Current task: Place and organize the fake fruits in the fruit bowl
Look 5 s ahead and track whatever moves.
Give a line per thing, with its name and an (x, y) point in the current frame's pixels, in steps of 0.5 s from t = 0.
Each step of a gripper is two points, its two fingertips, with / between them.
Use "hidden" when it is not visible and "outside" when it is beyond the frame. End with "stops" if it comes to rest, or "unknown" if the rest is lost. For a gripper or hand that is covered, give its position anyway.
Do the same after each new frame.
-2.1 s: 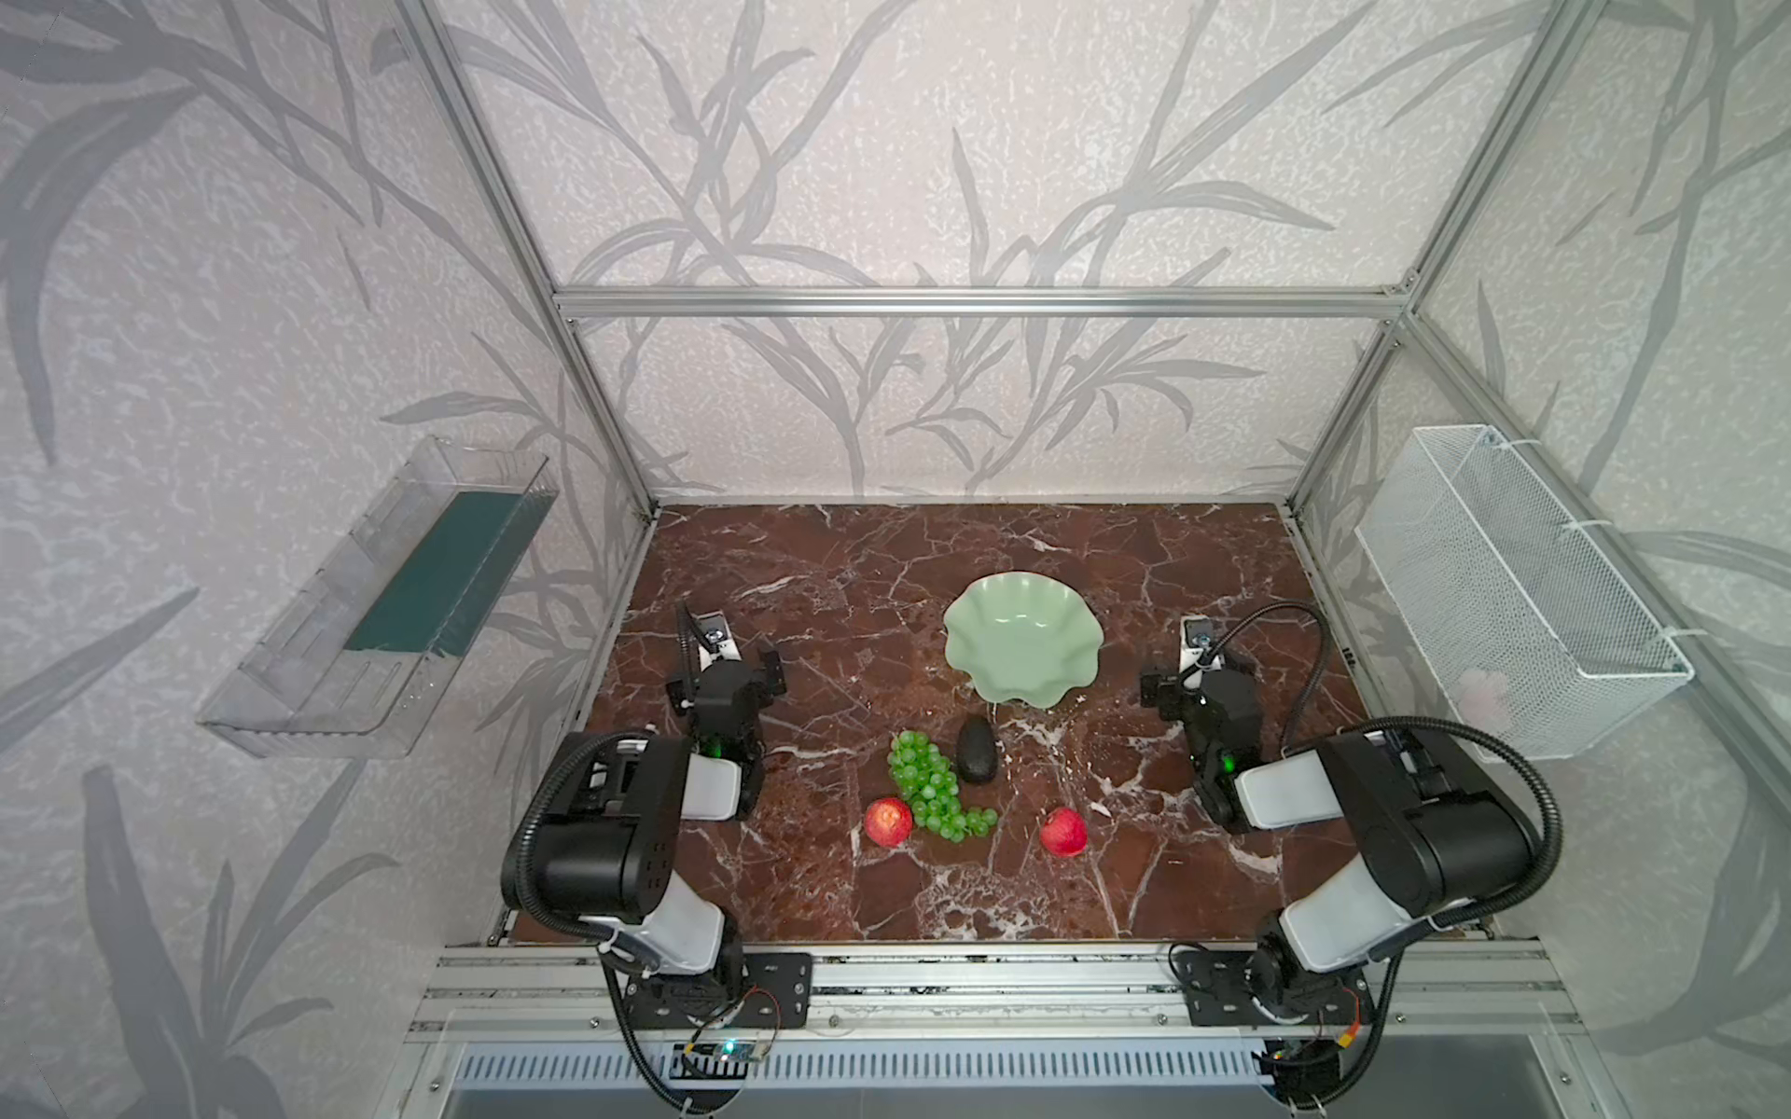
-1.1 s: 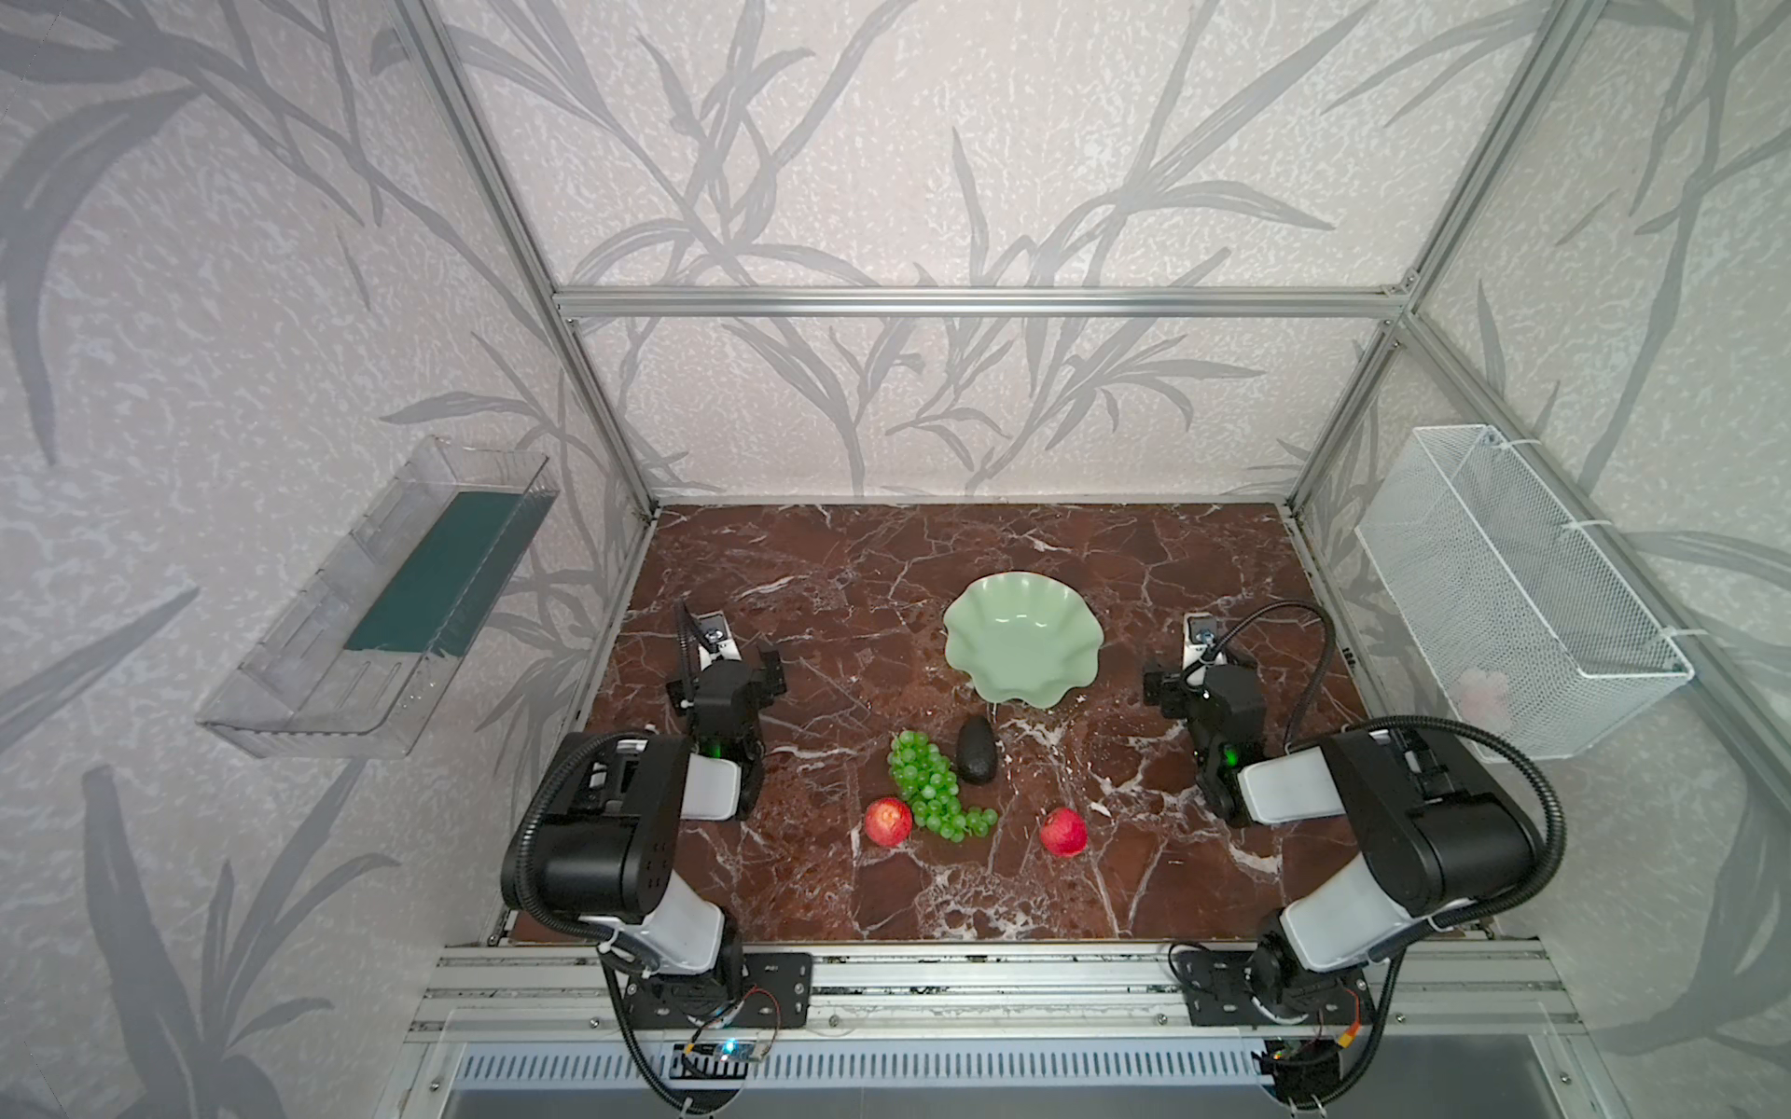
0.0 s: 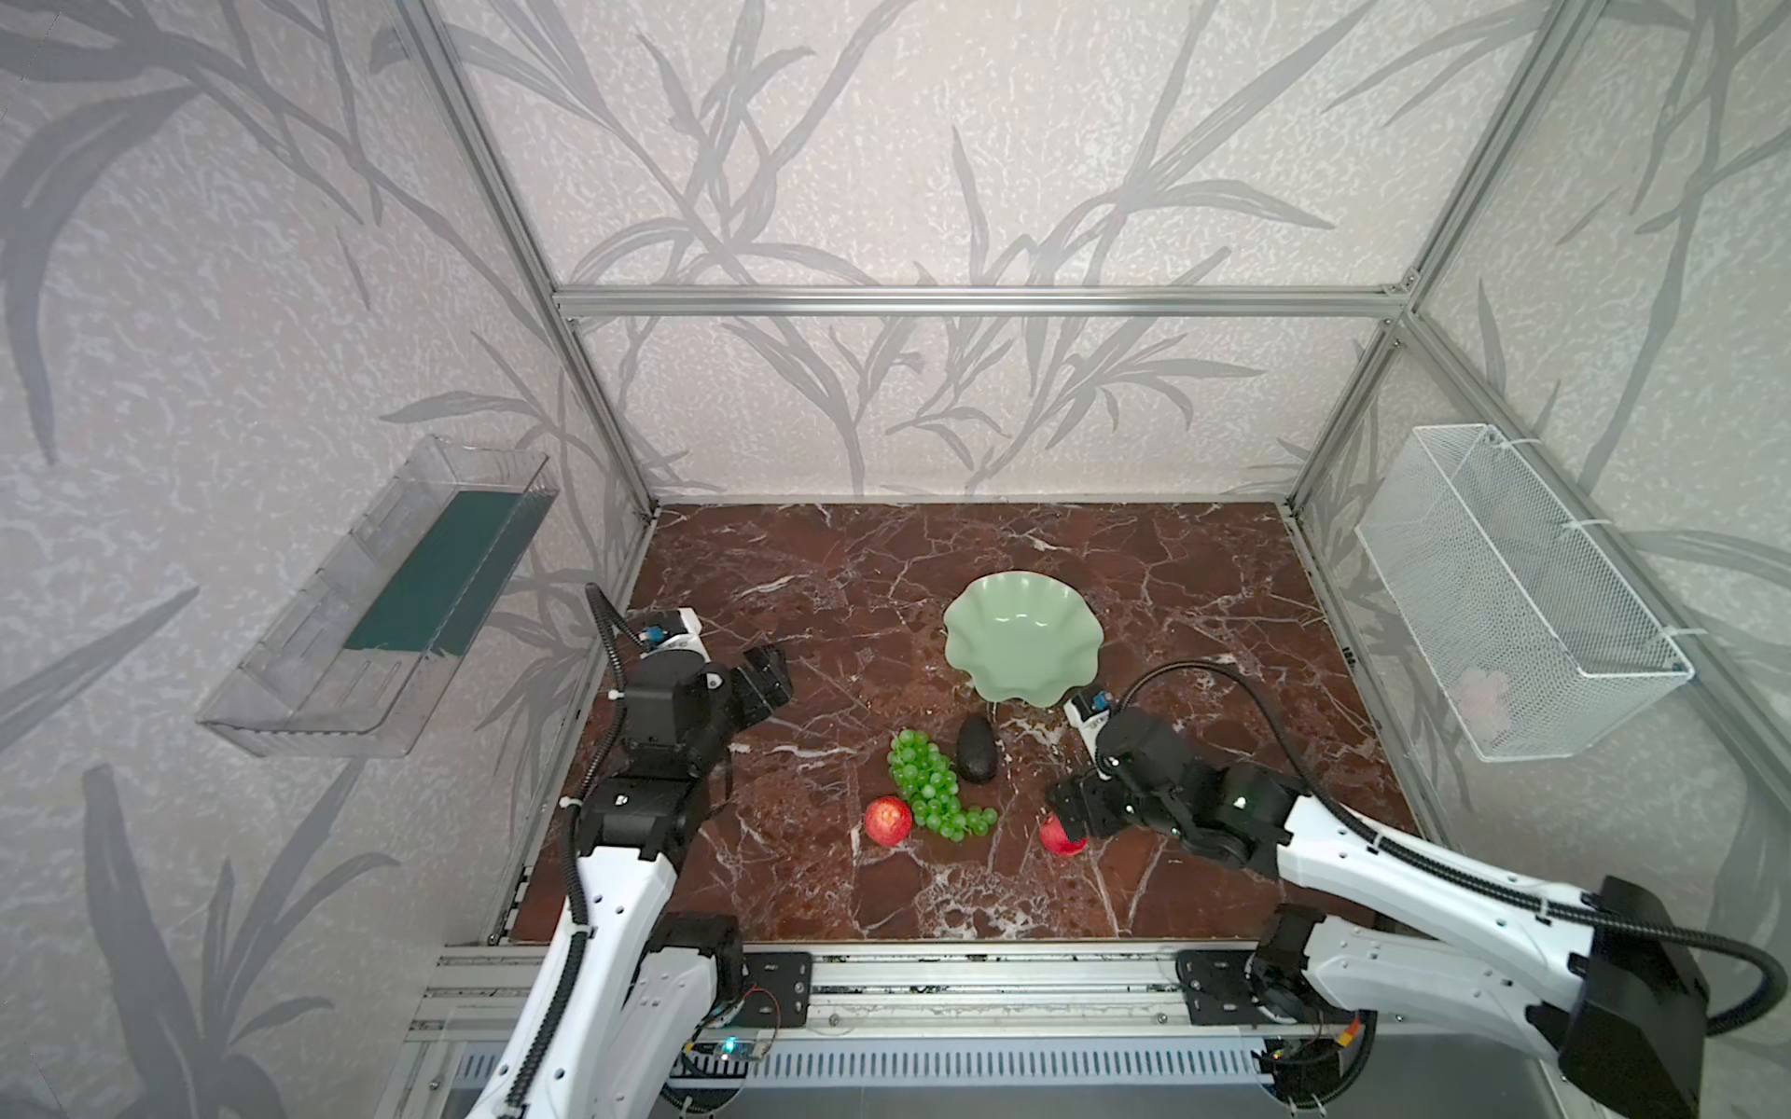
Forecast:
small bright red fruit: (1063, 831) hidden hidden (1063, 705) hidden hidden (1024, 643) stops
red-orange apple: (887, 820) (887, 820) (887, 820) (887, 820) (887, 820) (887, 820) (887, 820) hidden hidden hidden (859, 769)
left gripper: (719, 649)/(775, 646) (728, 665)/(788, 659) (730, 669)/(792, 663) (721, 668)/(780, 661) (718, 675)/(777, 667) (739, 694)/(797, 686) (813, 729)/(860, 730) (863, 768)/(897, 794) (878, 794)/(907, 836) (865, 785)/(897, 819) (855, 742)/(894, 764)
right gripper: (1047, 803)/(1089, 775) (1043, 835)/(1083, 808) (1047, 831)/(1083, 806) (1026, 693)/(1065, 673) (1003, 647)/(1036, 628) (1008, 636)/(1044, 616) (1036, 636)/(1077, 619) (1063, 673)/(1107, 659) (1066, 678)/(1112, 664) stops

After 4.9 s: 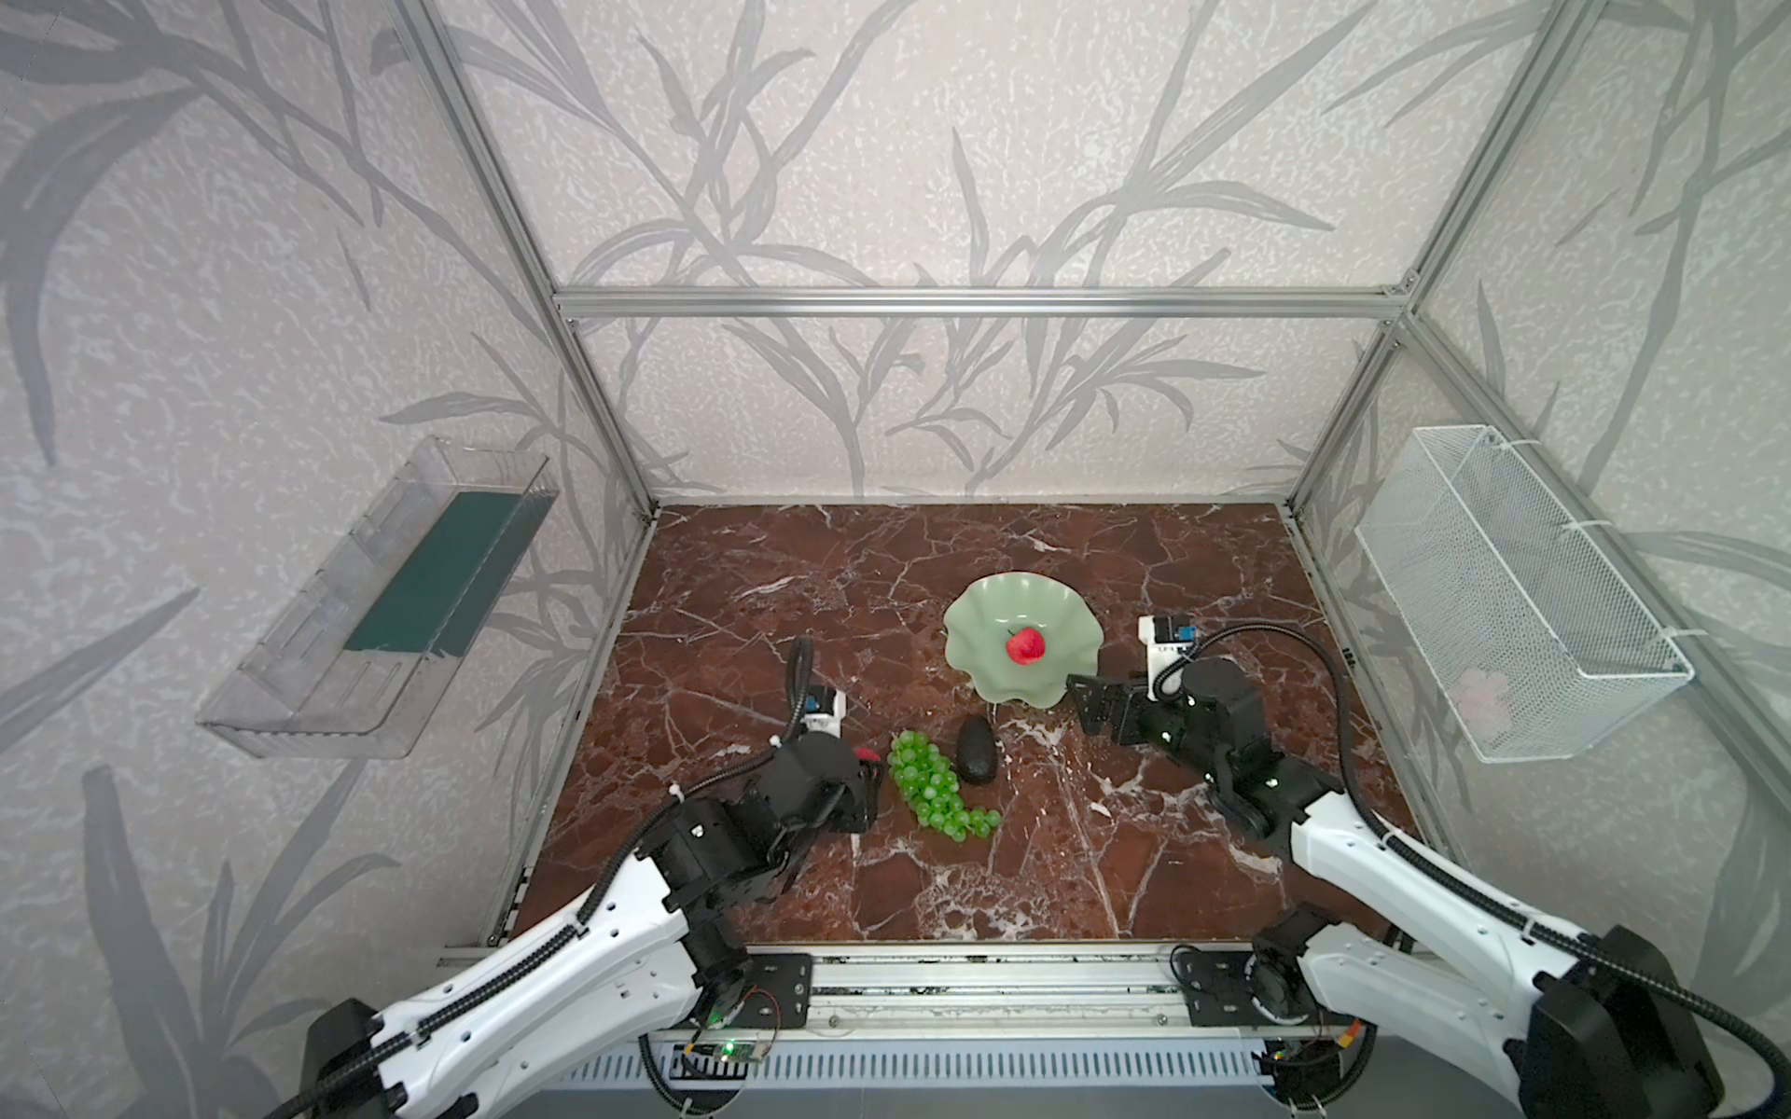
red-orange apple: (859, 769) hidden hidden hidden (996, 660) stops
dark avocado: (977, 747) (977, 747) (977, 747) (977, 747) (977, 747) (977, 747) (977, 747) (985, 749) (1018, 757) (1074, 707) (1025, 611)
left gripper: (842, 758)/(882, 781) (931, 656)/(970, 674) (985, 632)/(1021, 643) (980, 643)/(1023, 650) (968, 643)/(1033, 643) (831, 632)/(901, 627) (730, 705)/(803, 688) (744, 707)/(817, 693) stops
right gripper: (1069, 685)/(1117, 671) (1082, 695)/(1137, 683) (1103, 702)/(1170, 697) (1111, 705)/(1179, 700) (1114, 708)/(1181, 702) (1007, 767)/(1041, 744) (960, 761)/(993, 730) (963, 757)/(1003, 740) (998, 763)/(1037, 746) (1055, 713)/(1094, 696) (1006, 615)/(1042, 600)

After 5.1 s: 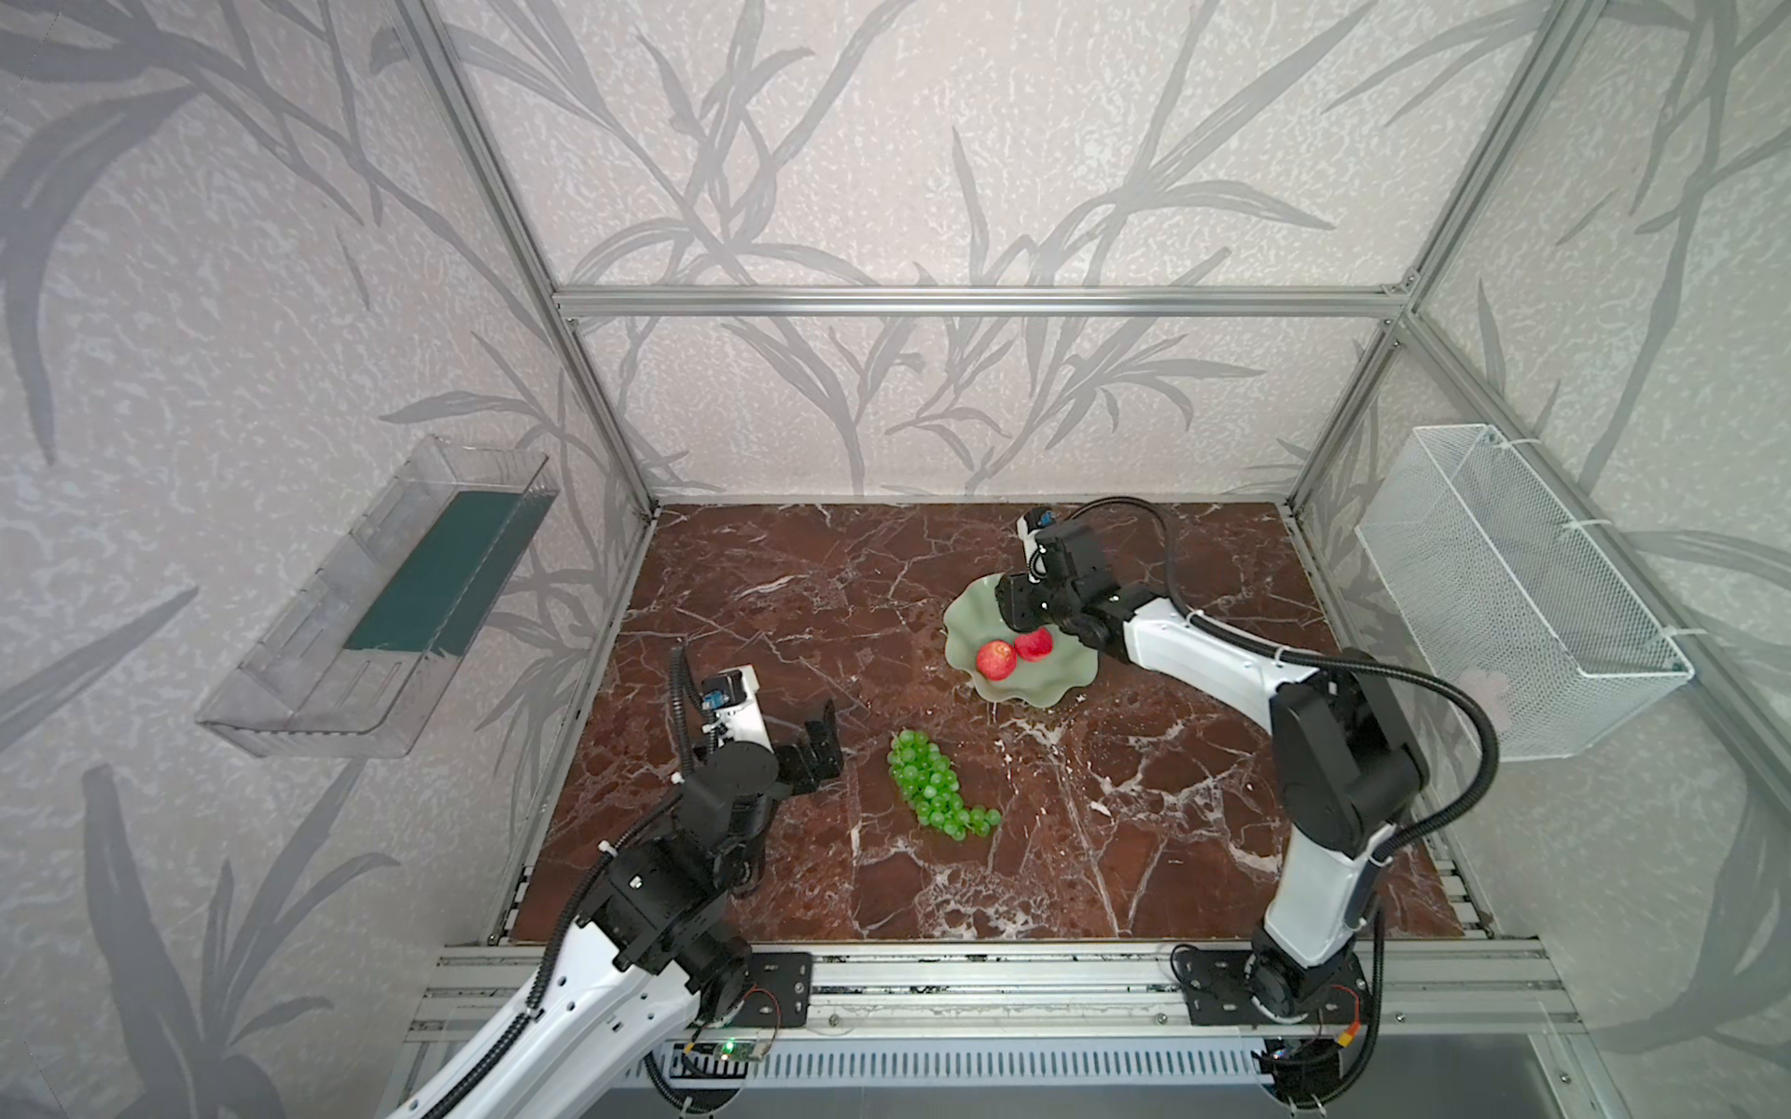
green grape bunch: (935, 786) (935, 786) (935, 786) (935, 786) (935, 786) (933, 785) (926, 783) (931, 761) (965, 666) (1028, 614) (1040, 620)
right gripper: (999, 601)/(1035, 587) (988, 613)/(1024, 599) (984, 701)/(1015, 670) (971, 804)/(995, 762) (925, 807)/(956, 767) (906, 797)/(941, 767) (905, 784)/(935, 765) (916, 755)/(944, 738) (959, 660)/(984, 643) (1021, 608)/(1046, 591) (1020, 609)/(1050, 590)

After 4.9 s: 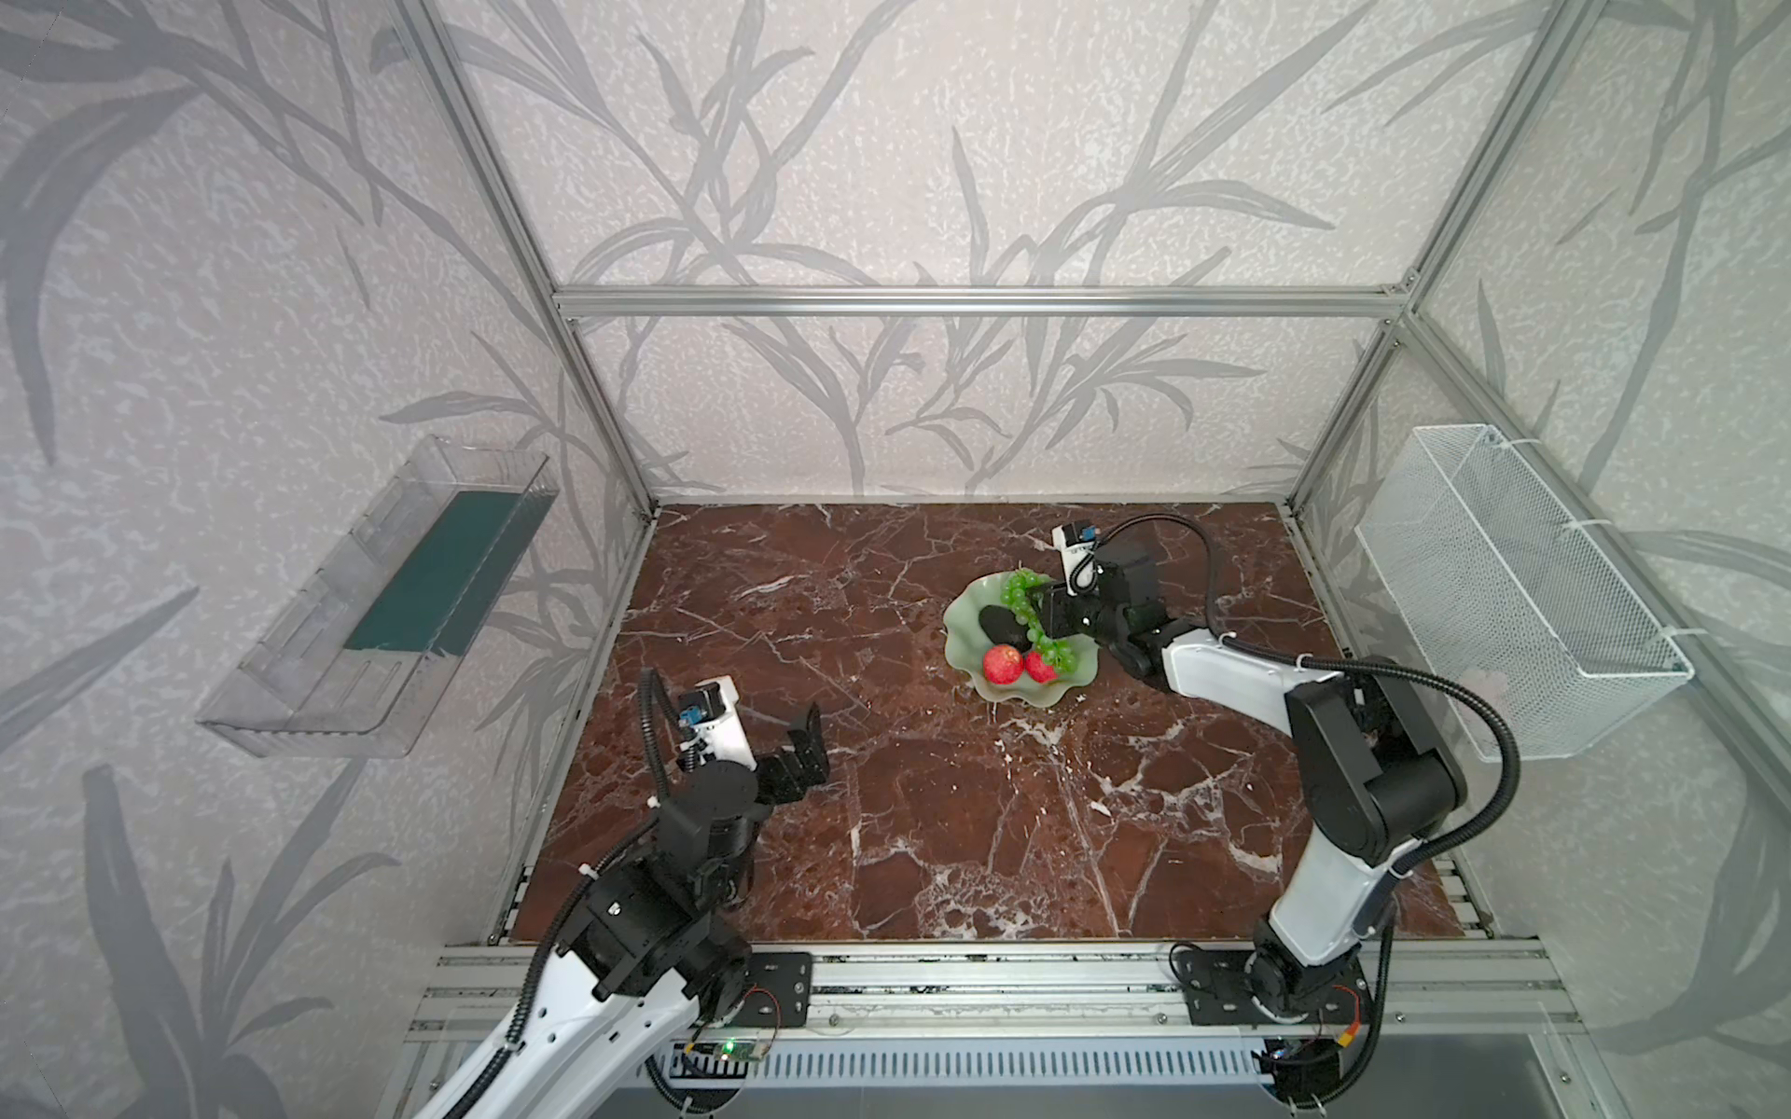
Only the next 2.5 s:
left gripper: (739, 716)/(814, 702) (733, 716)/(809, 702) (688, 713)/(800, 699) (682, 691)/(785, 677) (669, 662)/(767, 643) (672, 660)/(770, 643)
right gripper: (1027, 610)/(1052, 593) (1002, 607)/(1044, 582) (1072, 621)/(1130, 604) (1142, 663)/(1226, 660) stops

